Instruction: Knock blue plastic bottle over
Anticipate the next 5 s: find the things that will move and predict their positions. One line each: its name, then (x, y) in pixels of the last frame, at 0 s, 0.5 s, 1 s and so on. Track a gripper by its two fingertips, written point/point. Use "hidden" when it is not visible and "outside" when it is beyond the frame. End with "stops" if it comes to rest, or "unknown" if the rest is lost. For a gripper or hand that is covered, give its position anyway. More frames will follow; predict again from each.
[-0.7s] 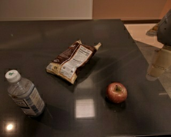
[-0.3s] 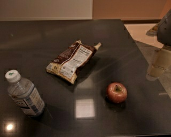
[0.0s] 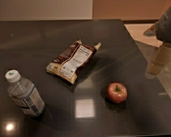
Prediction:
clear plastic bottle with blue label: (26, 96) (26, 96) (26, 96) (26, 96) (26, 96) (26, 96) (26, 96) (26, 96) (26, 96) (26, 96) (32, 90)
robot gripper: (144, 34)/(149, 77) (126, 34)/(132, 73) (104, 37)/(112, 76) (82, 42)/(90, 84) (63, 48)/(67, 94) (49, 56)/(47, 105) (39, 58)/(30, 113) (32, 61)/(18, 117) (28, 66)/(12, 116) (24, 73)/(9, 109) (27, 72)/(17, 96)

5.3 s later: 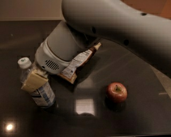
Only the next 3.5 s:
clear plastic bottle with blue label: (37, 85) (52, 77) (66, 69) (70, 74) (72, 77) (71, 80) (80, 103) (89, 127)
brown chip bag: (72, 61) (72, 59) (71, 58) (70, 57) stops
robot gripper: (33, 67)/(23, 88) (47, 63)/(41, 81) (62, 59)/(59, 74) (66, 64)/(65, 81) (67, 70)/(68, 87) (64, 72)/(67, 91) (62, 66)/(69, 97) (60, 58)/(72, 102)

